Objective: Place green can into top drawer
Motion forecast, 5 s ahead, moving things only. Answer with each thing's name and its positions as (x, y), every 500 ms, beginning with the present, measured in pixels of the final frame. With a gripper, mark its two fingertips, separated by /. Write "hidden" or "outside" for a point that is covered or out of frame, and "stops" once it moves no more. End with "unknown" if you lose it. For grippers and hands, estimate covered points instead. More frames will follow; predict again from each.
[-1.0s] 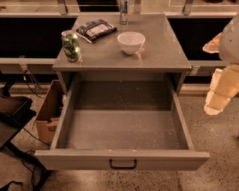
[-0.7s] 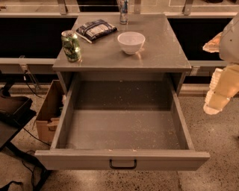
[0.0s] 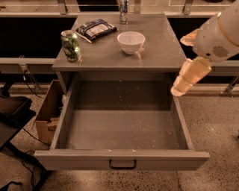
green soda can: (71, 46) (71, 46) (71, 46) (71, 46) (71, 46) (71, 46) (71, 46) (70, 46) (67, 47) (68, 47) (69, 42)
robot gripper with yellow fingers: (175, 92)/(181, 40) (142, 71)/(154, 27) (113, 51)/(129, 14) (113, 52)/(130, 16) (100, 51)/(116, 22) (82, 50)/(97, 25) (65, 48)/(80, 23) (60, 48)/(74, 31) (56, 49)/(69, 37) (58, 48)/(66, 39) (59, 42)/(66, 34)

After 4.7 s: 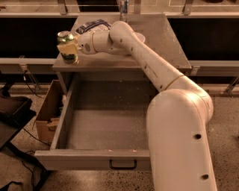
green soda can: (68, 47) (70, 39) (76, 46) (85, 60) (86, 84) (83, 113) (83, 123) (82, 124) (82, 126) (82, 128) (83, 129)
robot gripper with yellow fingers: (58, 47)/(65, 40) (60, 39)/(67, 31) (66, 46)/(73, 38) (75, 60)/(82, 51) (77, 84)/(83, 76) (74, 114)/(80, 105) (73, 125)/(80, 115) (71, 126)/(80, 113) (69, 131)/(87, 111) (64, 129)/(90, 103) (54, 115)/(81, 88)

